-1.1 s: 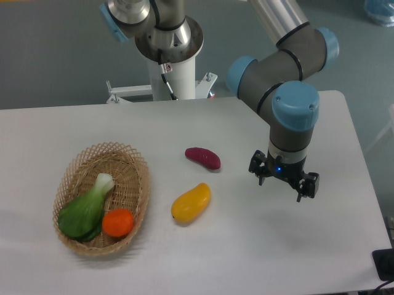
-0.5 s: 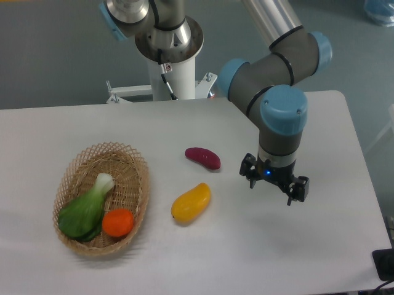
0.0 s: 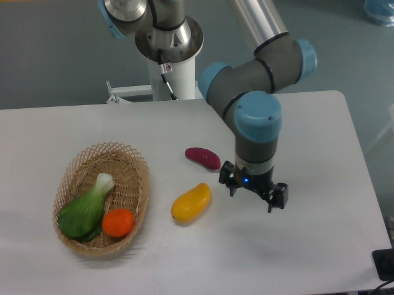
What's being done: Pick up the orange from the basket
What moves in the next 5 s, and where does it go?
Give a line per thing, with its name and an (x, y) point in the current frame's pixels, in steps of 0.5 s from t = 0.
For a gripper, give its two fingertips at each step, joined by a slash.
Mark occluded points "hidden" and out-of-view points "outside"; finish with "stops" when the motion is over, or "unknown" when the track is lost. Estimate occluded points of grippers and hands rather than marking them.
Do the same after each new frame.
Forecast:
orange: (118, 222) (118, 222) (118, 222) (118, 222) (118, 222) (117, 223) (113, 224) (110, 222) (148, 219) (200, 212) (230, 209)
gripper: (271, 209)/(236, 194) (235, 216)/(200, 205) (192, 221)/(156, 213) (156, 220)/(120, 217) (133, 217)/(98, 214) (132, 218)/(98, 215) (126, 218)/(100, 216) (121, 216)/(95, 214) (151, 214)/(124, 214) (215, 208)/(187, 206) (250, 205)/(223, 200)

